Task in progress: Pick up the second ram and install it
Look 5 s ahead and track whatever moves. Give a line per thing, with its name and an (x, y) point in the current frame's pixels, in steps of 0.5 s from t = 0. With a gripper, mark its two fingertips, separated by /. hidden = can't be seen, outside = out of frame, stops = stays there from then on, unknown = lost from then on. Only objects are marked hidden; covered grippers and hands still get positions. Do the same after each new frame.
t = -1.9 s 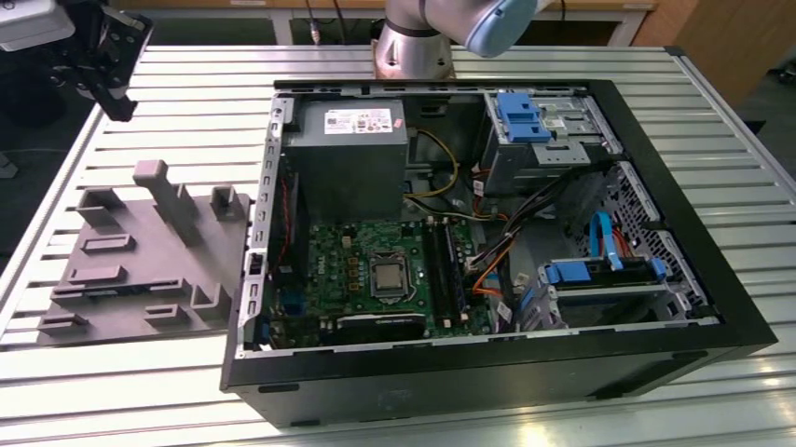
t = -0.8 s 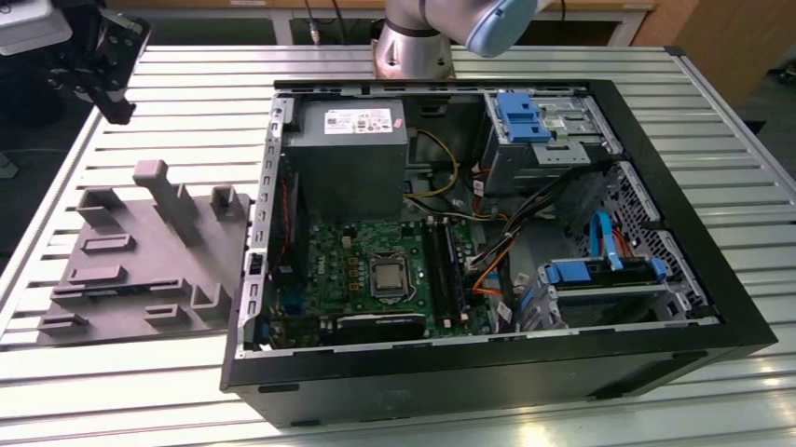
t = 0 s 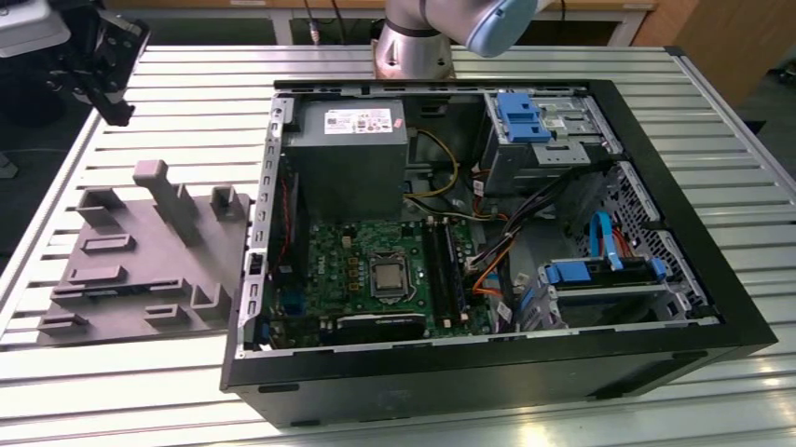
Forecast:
gripper: (127, 127)/(126, 127) (126, 129)/(125, 129) (124, 131)/(124, 131) (123, 134)/(123, 134) (122, 136)/(121, 136) (121, 138)/(120, 138) (119, 140)/(119, 140) (118, 142)/(117, 142) stops

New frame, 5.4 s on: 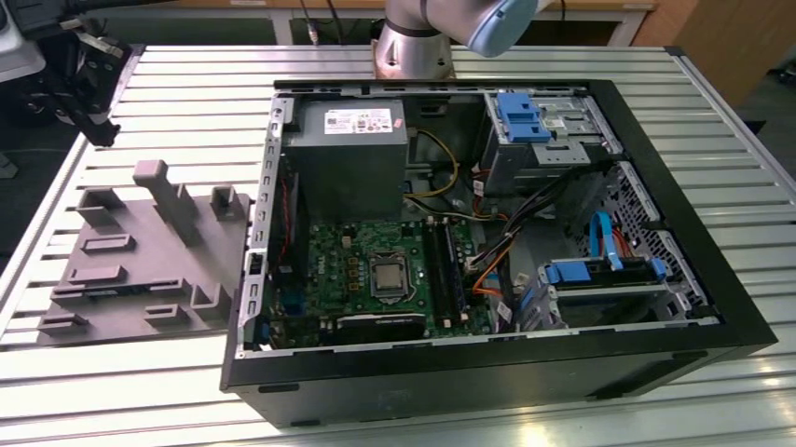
gripper: (112, 147)/(112, 147) (111, 149)/(110, 149) (109, 150)/(109, 150) (108, 152)/(107, 151) (106, 153)/(106, 153) (105, 154)/(104, 154) (103, 156)/(103, 156) (102, 157)/(101, 157) stops

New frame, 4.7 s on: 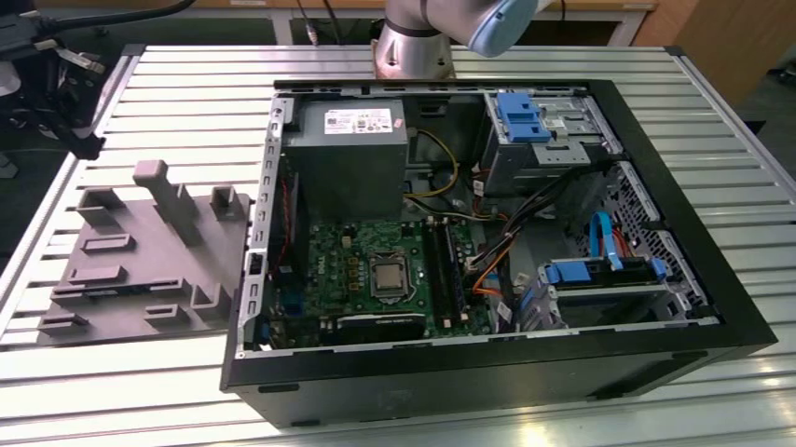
gripper: (98, 160)/(97, 160) (96, 161)/(96, 161) (95, 163)/(94, 163) (93, 165)/(92, 165) (92, 167)/(91, 167) (90, 170)/(89, 170) (88, 172)/(87, 172) (86, 174)/(85, 174) (83, 176)/(83, 176) stops

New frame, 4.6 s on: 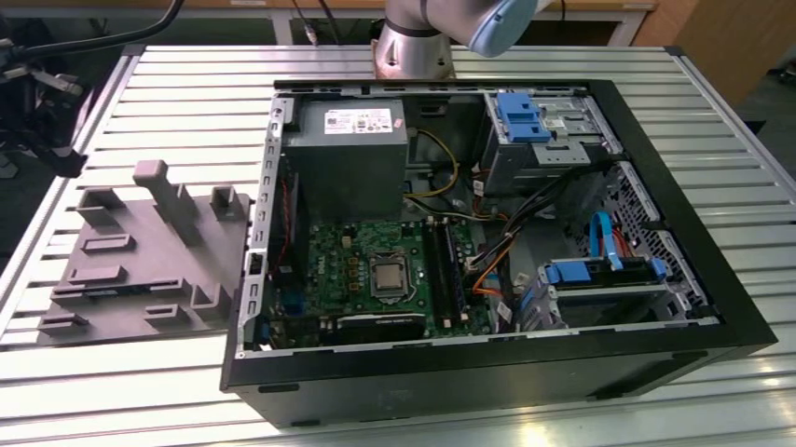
gripper: (80, 178)/(80, 178) (78, 179)/(77, 179) (76, 180)/(75, 180) (74, 181)/(73, 181) (72, 182)/(71, 182) (71, 183)/(70, 183) (69, 185)/(68, 185) (67, 186)/(67, 186) stops

